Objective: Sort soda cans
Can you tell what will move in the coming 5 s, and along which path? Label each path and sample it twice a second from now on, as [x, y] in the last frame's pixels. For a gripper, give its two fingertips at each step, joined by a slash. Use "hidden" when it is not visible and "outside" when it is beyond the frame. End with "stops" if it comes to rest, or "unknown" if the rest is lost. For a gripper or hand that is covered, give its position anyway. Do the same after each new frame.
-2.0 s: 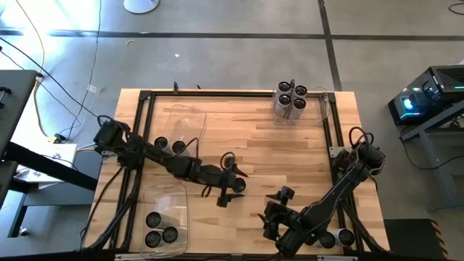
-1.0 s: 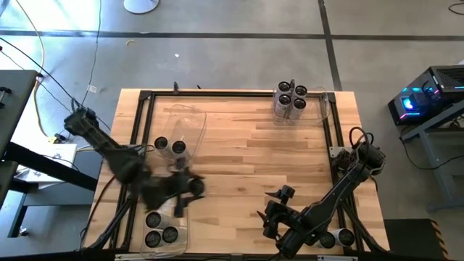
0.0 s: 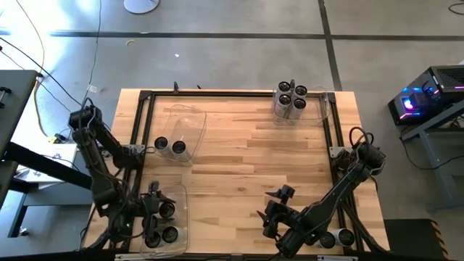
robot's left gripper: [176, 204]/[174, 218] [177, 205]/[176, 221] [176, 205]/[173, 222] [179, 189]/[177, 208] [185, 181]/[186, 199] [185, 181]/[186, 199] [185, 180]/[186, 198] [189, 175]/[191, 192] [191, 168]/[194, 185] stops
robot's right gripper: [258, 210]/[265, 193] [257, 209]/[265, 192] [257, 209]/[264, 192] [270, 222]/[275, 204] [306, 237]/[318, 222] [319, 242]/[333, 229] [317, 243]/[328, 232] [284, 213]/[289, 203] [254, 178]/[261, 169] [252, 177]/[259, 169] [245, 178]/[253, 169]

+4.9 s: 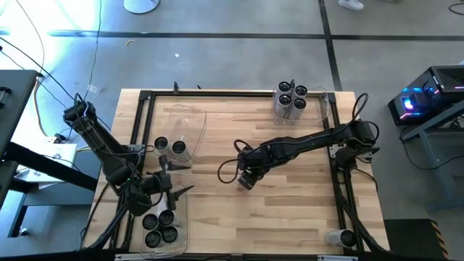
robot's left gripper: [191, 168]/[194, 185] [191, 168]/[194, 185] [191, 168]/[194, 185] [191, 168]/[194, 185] [191, 169]/[194, 186] [194, 168]/[198, 185] [228, 169]/[229, 185] [234, 149]/[236, 164] [224, 145]/[227, 160] [184, 156]/[183, 171] [171, 154]/[171, 163]
robot's right gripper: [245, 178]/[253, 169] [252, 171]/[260, 162] [251, 171]/[258, 162] [245, 173]/[252, 162] [239, 172]/[246, 161] [240, 162]/[247, 148] [259, 185]/[265, 173] [246, 185]/[251, 173] [259, 200]/[263, 188] [262, 194]/[268, 181] [261, 193]/[266, 180]

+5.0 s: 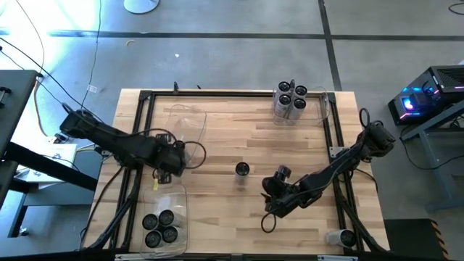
clear plastic bin: [182, 134] [182, 135] [183, 136] [183, 141] stops
silver can with black top: hidden hidden [168, 149] [169, 150] hidden [167, 159] hidden [167, 159] stops
silver can with black top: [182, 152] [184, 151] [186, 152] [185, 156] [183, 161] [183, 161] hidden [183, 161] stops
robot's left gripper: [171, 154]/[171, 163] [171, 153]/[171, 160] [179, 163]/[180, 167] [181, 167]/[181, 173] [181, 175]/[181, 186] [226, 181]/[222, 196] [251, 168]/[250, 184] [247, 155]/[251, 173] [245, 155]/[249, 172] [242, 156]/[245, 172] [234, 151]/[235, 164]

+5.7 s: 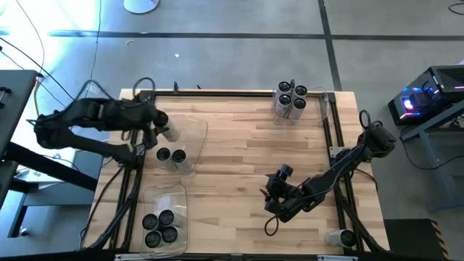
silver can with black top: [167, 128] [167, 133] [166, 139] [165, 143] stops
silver can with black top: [340, 238] [340, 238] [340, 238] [340, 238] [340, 238] [341, 238] [345, 241] [329, 228] [301, 206] [272, 183] [250, 164]
robot's left gripper: [165, 113]/[169, 126] [172, 127]/[174, 138] [169, 132]/[171, 145] [167, 129]/[170, 142] [196, 122]/[198, 137] [230, 153]/[227, 169] [233, 165]/[230, 180] [233, 165]/[230, 180] [232, 165]/[229, 180] [239, 162]/[238, 177] [248, 165]/[246, 179]
robot's right gripper: [260, 189]/[266, 176] [260, 189]/[265, 176] [259, 189]/[265, 176] [259, 189]/[265, 176] [267, 204]/[269, 190] [317, 230]/[326, 219] [341, 247]/[349, 234] [345, 248]/[351, 238] [327, 240]/[333, 231] [281, 199]/[287, 190] [252, 172]/[258, 165]

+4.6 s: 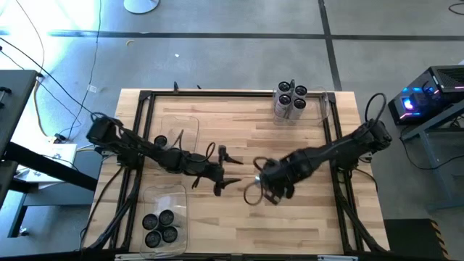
silver can with black top: [267, 178] [249, 164] [245, 163] [241, 164] [230, 166] [218, 176] [220, 177] [222, 175] [227, 169] [238, 163] [251, 159]
robot's left gripper: [243, 164]/[241, 179] [249, 163]/[247, 176] [247, 151]/[248, 163] [244, 159]/[244, 171] [234, 162]/[230, 176] [225, 178]/[216, 190] [229, 175]/[220, 188] [231, 173]/[223, 187] [235, 163]/[230, 178] [235, 158]/[232, 172] [238, 144]/[237, 161]
robot's right gripper: [276, 192]/[281, 184] [251, 170]/[258, 163] [247, 168]/[253, 161] [247, 169]/[255, 156] [256, 187]/[259, 169] [239, 196]/[235, 175] [231, 187]/[226, 166] [224, 188]/[219, 172] [225, 174]/[229, 160] [231, 168]/[236, 156] [243, 161]/[250, 152]

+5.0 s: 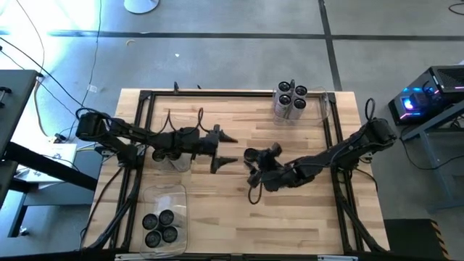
silver can with black top: [251, 159] [245, 157] [238, 155] [232, 163] [227, 171] [234, 173] [238, 173] [236, 175] stops
robot's left gripper: [238, 144]/[237, 161] [244, 145]/[249, 162] [244, 145]/[250, 157] [239, 161]/[239, 174] [238, 172]/[235, 185] [238, 166]/[235, 183] [234, 161]/[233, 178] [233, 162]/[232, 179] [233, 161]/[233, 177] [238, 167]/[236, 183] [244, 167]/[244, 183]
robot's right gripper: [243, 161]/[250, 152] [246, 153]/[255, 146] [237, 155]/[244, 146] [234, 177]/[238, 157] [230, 184]/[229, 165] [233, 178]/[233, 164] [235, 175]/[237, 162] [233, 179]/[236, 167] [233, 180]/[238, 165] [251, 181]/[257, 164] [255, 183]/[261, 167]

